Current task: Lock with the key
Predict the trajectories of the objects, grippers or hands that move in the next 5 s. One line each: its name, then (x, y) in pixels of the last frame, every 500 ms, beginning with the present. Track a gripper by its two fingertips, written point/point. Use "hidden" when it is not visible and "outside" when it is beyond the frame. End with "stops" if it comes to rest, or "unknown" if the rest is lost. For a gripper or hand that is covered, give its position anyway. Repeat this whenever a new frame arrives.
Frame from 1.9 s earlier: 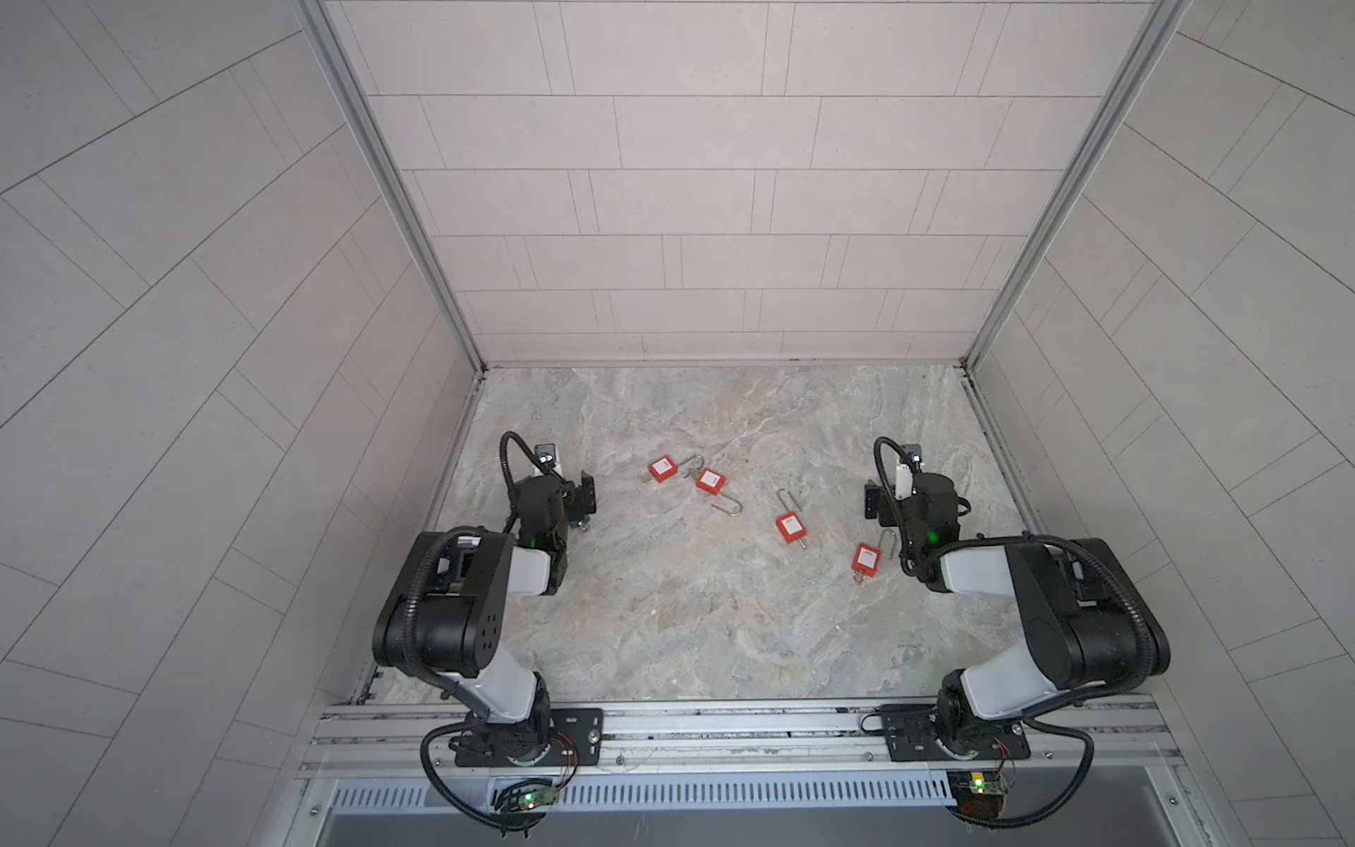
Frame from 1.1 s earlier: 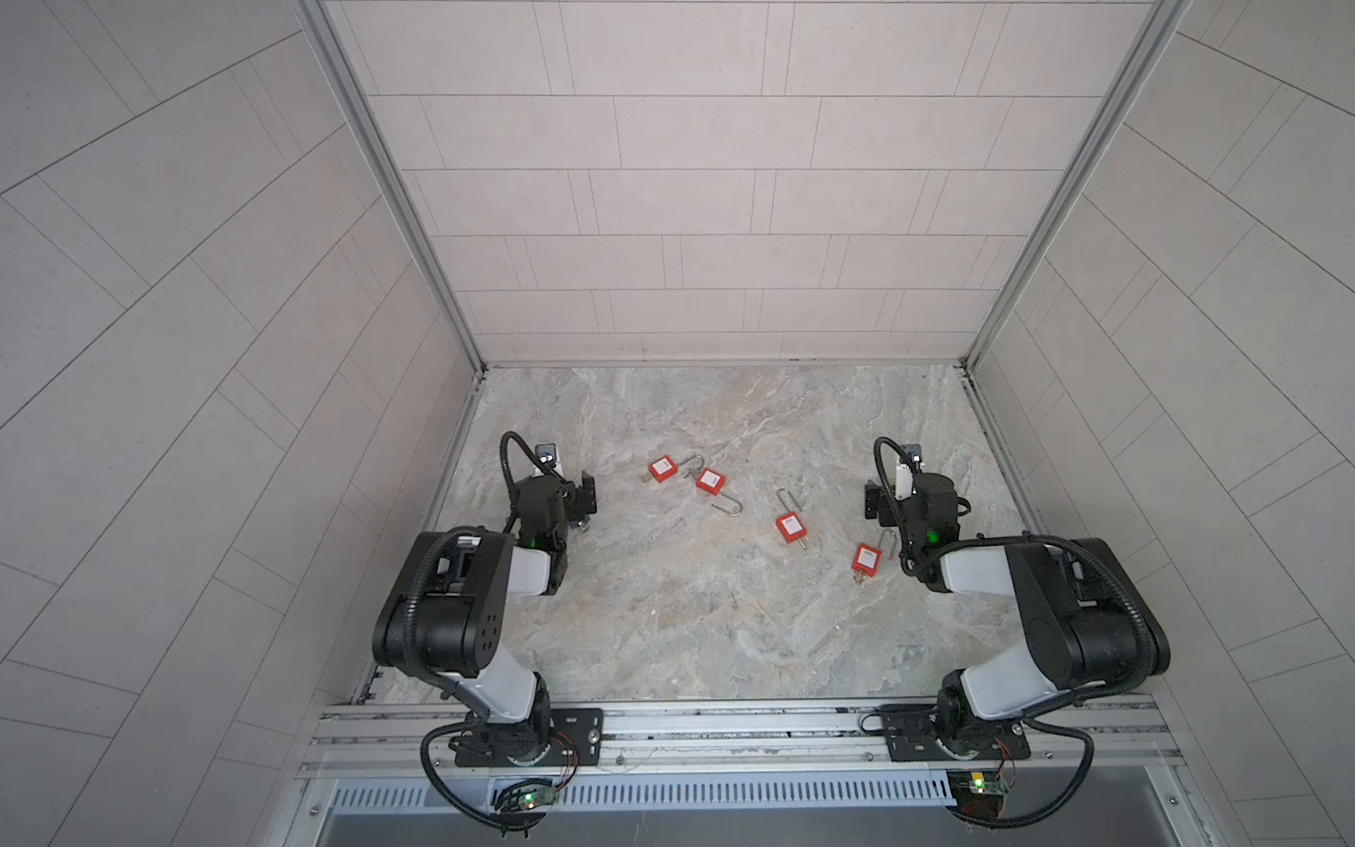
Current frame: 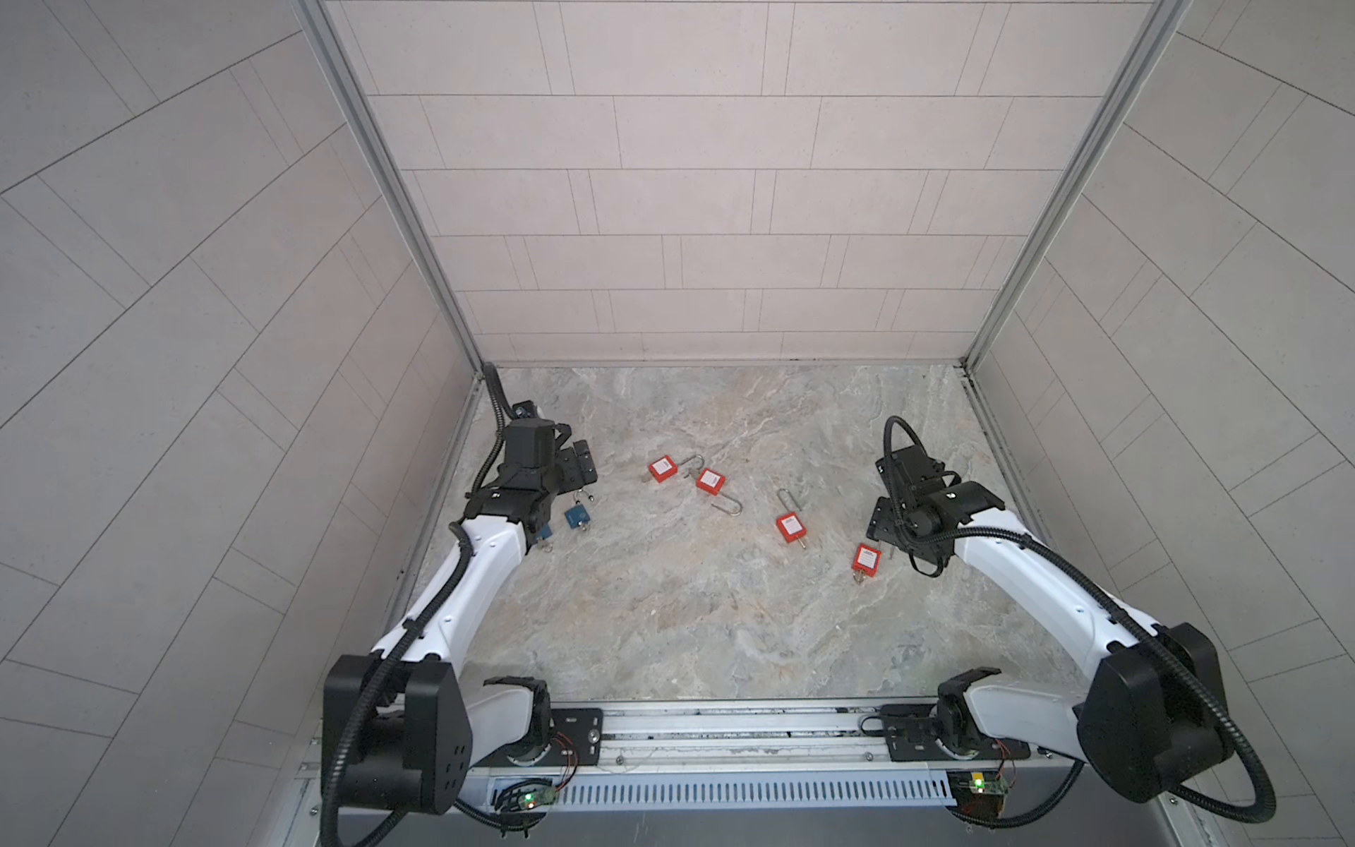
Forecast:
red padlock: (868, 557) (868, 557) (868, 557) (868, 559) hidden hidden hidden (720, 529) (720, 540) stops
left gripper: (584, 443)/(595, 474) (595, 457)/(606, 491) (597, 464)/(608, 498) (599, 466)/(610, 502) (609, 459)/(615, 493) (618, 453)/(620, 485) (647, 484)/(654, 507) (673, 503)/(687, 528) (683, 502)/(693, 528) (688, 516)/(694, 532) (693, 525)/(696, 534)
right gripper: (868, 534)/(891, 544) (851, 553)/(883, 565) (845, 555)/(883, 567) (853, 557)/(879, 563) (808, 536)/(829, 546) (762, 515)/(779, 529) (737, 517)/(746, 535) (726, 527)/(724, 547) (727, 538)/(725, 557) stops

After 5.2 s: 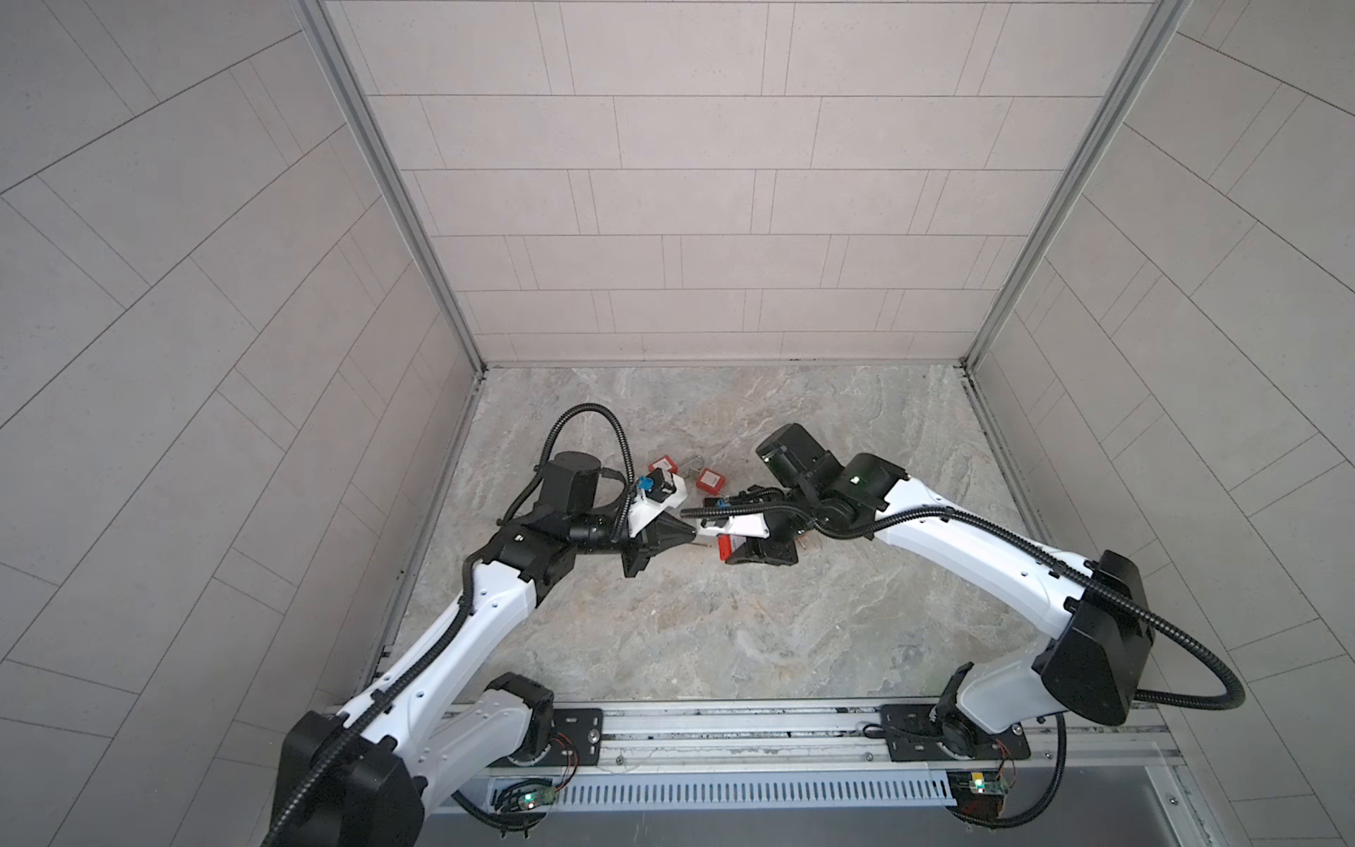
red padlock: (722, 544) (730, 534) (737, 531) (744, 528) (747, 524) (752, 520) (765, 512) (773, 507) (776, 504) stops
left gripper: (694, 527)/(697, 534) (701, 519)/(703, 525) (709, 520)/(710, 526) (716, 518)/(716, 525) (723, 515)/(723, 521) (733, 512)/(733, 519) (741, 505)/(741, 512) (745, 500)/(745, 507) stops
right gripper: (730, 540)/(728, 561) (737, 525)/(737, 559) (745, 522)/(743, 548) (753, 519)/(751, 540) (757, 516)/(755, 537) (759, 512)/(756, 534) (777, 504)/(776, 530) (796, 497)/(796, 525) (810, 492)/(810, 518) stops

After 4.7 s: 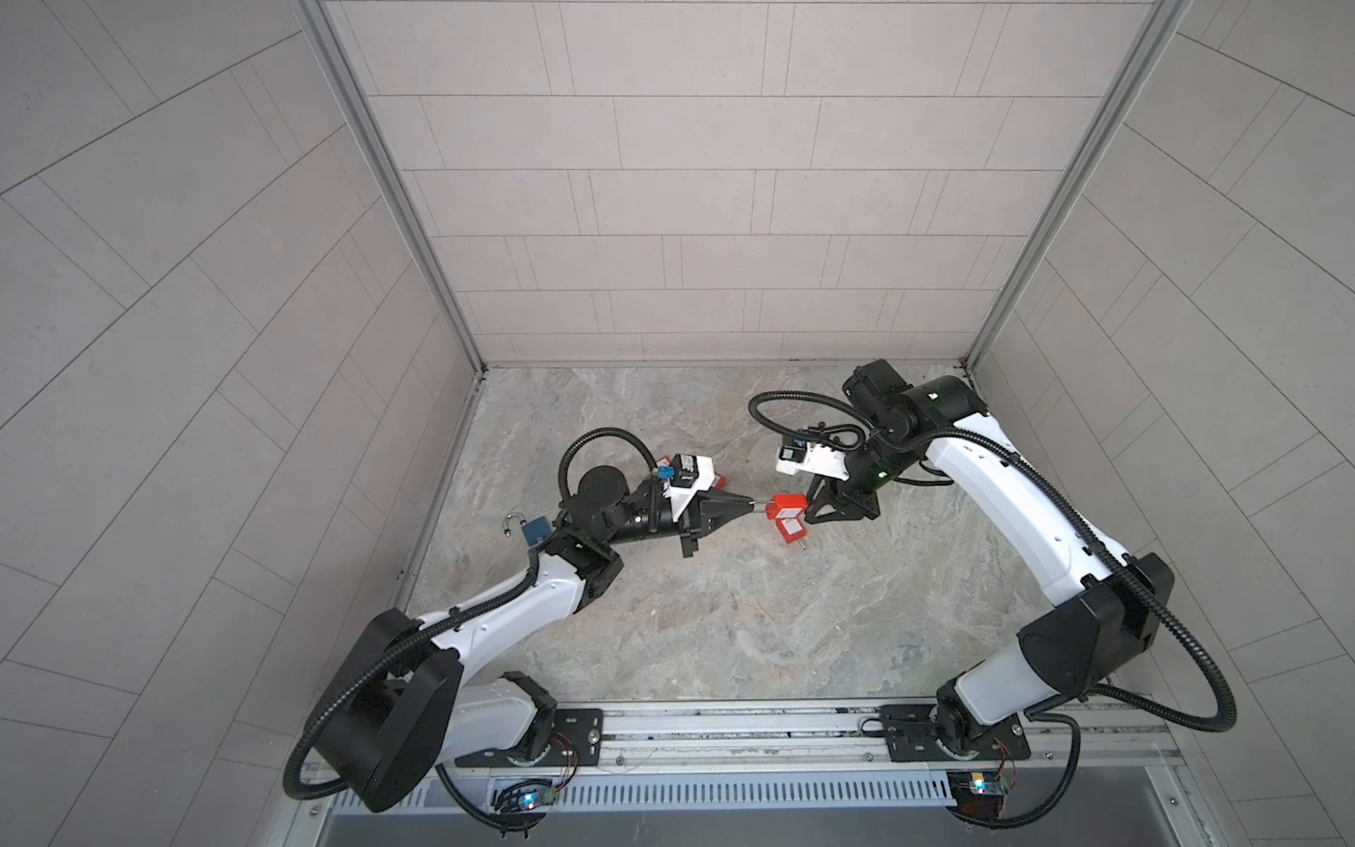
red padlock: (783, 506) (785, 502) (787, 504) (788, 505) (788, 506) (785, 512) (778, 515) (767, 506) (756, 500) (746, 517) (737, 553)
left gripper: (754, 500)/(754, 508) (756, 496)/(756, 504) (757, 498)/(757, 507) (758, 499)/(758, 507) (758, 500)/(758, 509) (757, 505)/(757, 513) (750, 506)/(750, 515) (740, 499)/(740, 507) (732, 491)/(732, 500) (728, 501)/(726, 510) (733, 527)/(726, 536)
right gripper: (807, 498)/(805, 521) (807, 501)/(805, 515) (811, 503)/(810, 513) (812, 503)/(812, 511) (812, 504)/(812, 513) (810, 509)/(810, 517) (805, 512)/(805, 520) (810, 518)/(808, 527) (822, 521)/(821, 530) (831, 513)/(833, 520) (828, 512)/(832, 519)

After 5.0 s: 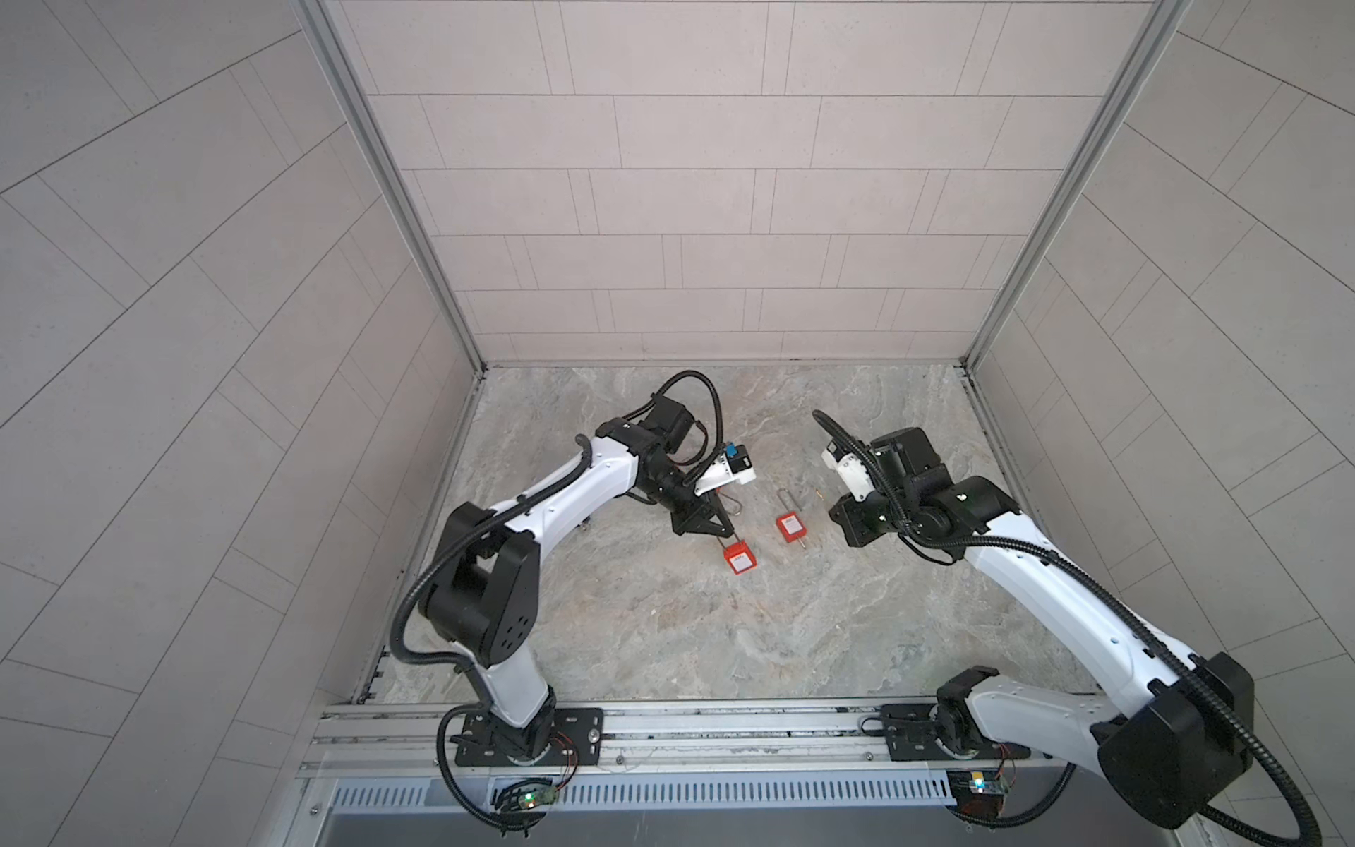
left gripper: (733, 527)/(726, 536) (735, 538)/(729, 544) (738, 544)/(731, 548) (745, 537)/(735, 541) (749, 527)/(735, 533) (721, 504)/(707, 514) (694, 502)/(679, 519) (687, 499)/(673, 519) stops
right gripper: (828, 512)/(832, 519) (820, 526)/(824, 532) (813, 536)/(815, 542) (808, 537)/(810, 543) (808, 540)/(810, 547) (797, 541)/(801, 548) (783, 545)/(787, 551) (772, 557)/(778, 562) (766, 566)/(774, 571) (766, 559)/(783, 563) (774, 529)/(797, 532)

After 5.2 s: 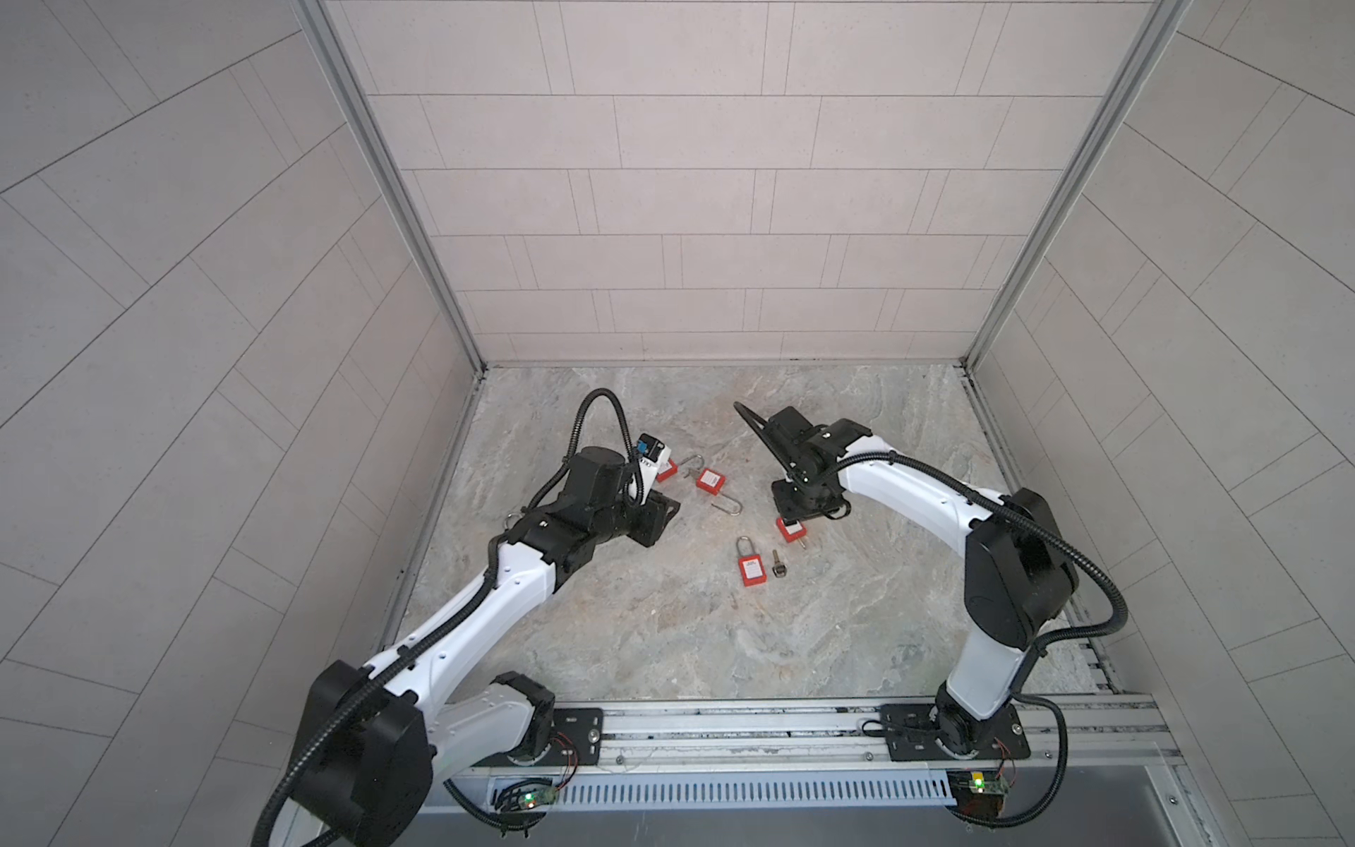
red padlock: (790, 523) (790, 523) (790, 523) hidden (758, 493) (738, 524) (727, 543) (723, 550) (725, 553) (736, 553) (752, 544)
left gripper: (680, 502)/(669, 523) (684, 499)/(672, 520) (690, 495)/(680, 517) (694, 489)/(683, 510) (688, 478)/(690, 494) (689, 496)/(700, 512) (687, 516)/(699, 533) (688, 526)/(697, 538) (695, 536)/(698, 544) (704, 540)/(706, 547) (719, 533)/(719, 542)
right gripper: (779, 517)/(802, 519) (779, 524)/(804, 520) (779, 531)/(802, 523) (781, 531)/(801, 523) (770, 502)/(772, 515) (748, 522)/(747, 542) (737, 539)/(738, 558) (734, 545)/(737, 564) (734, 546)/(738, 567) (744, 542)/(745, 568) (764, 532)/(760, 555)

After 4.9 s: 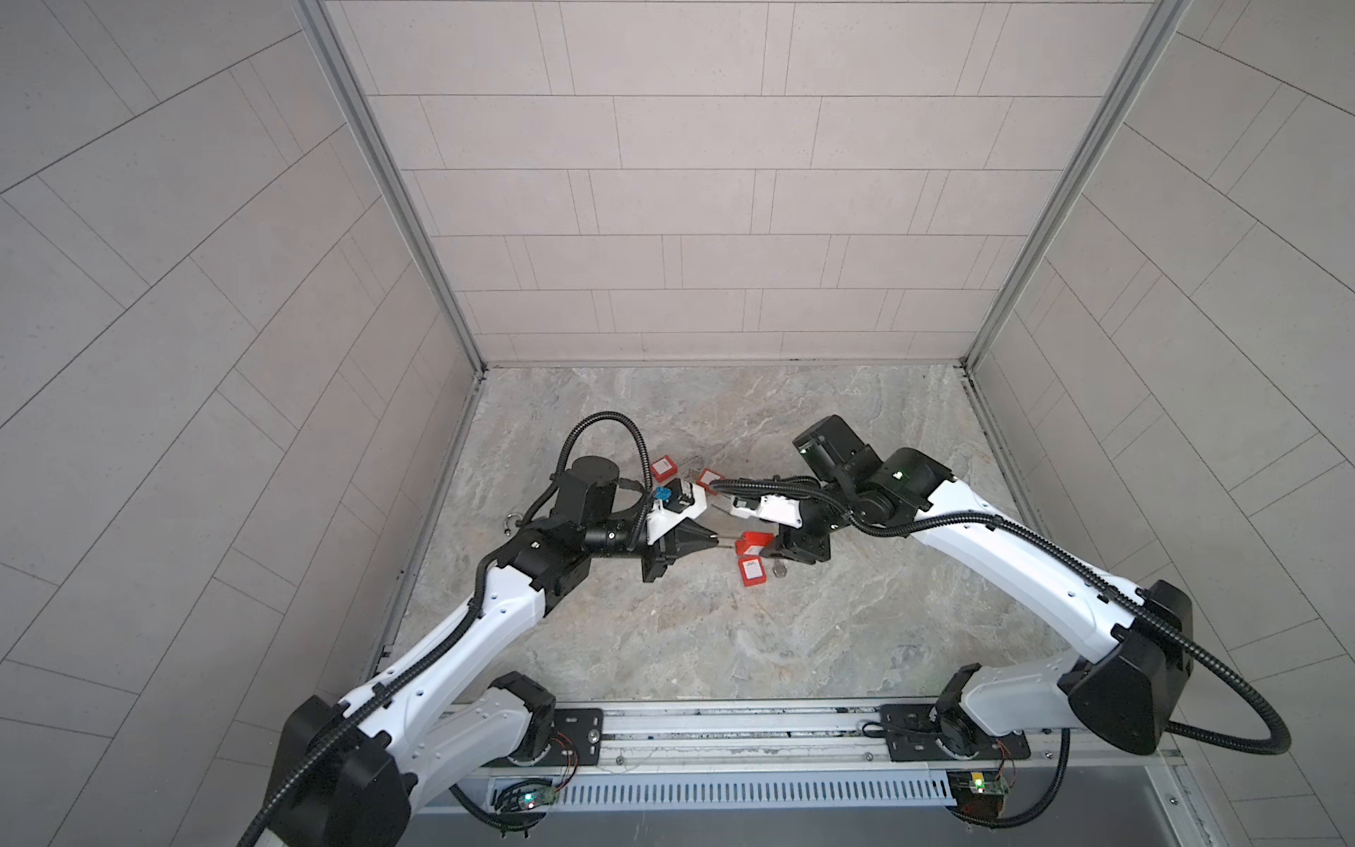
left gripper: (718, 534)/(718, 542) (724, 531)/(724, 540) (727, 531)/(727, 540) (741, 532)/(741, 540) stops
right gripper: (764, 531)/(760, 555) (762, 534)/(758, 555) (763, 533)/(758, 555) (771, 531)/(767, 552) (782, 527)/(779, 549) (794, 524)/(791, 547) (797, 525)/(795, 548) (798, 528)/(796, 550) stops

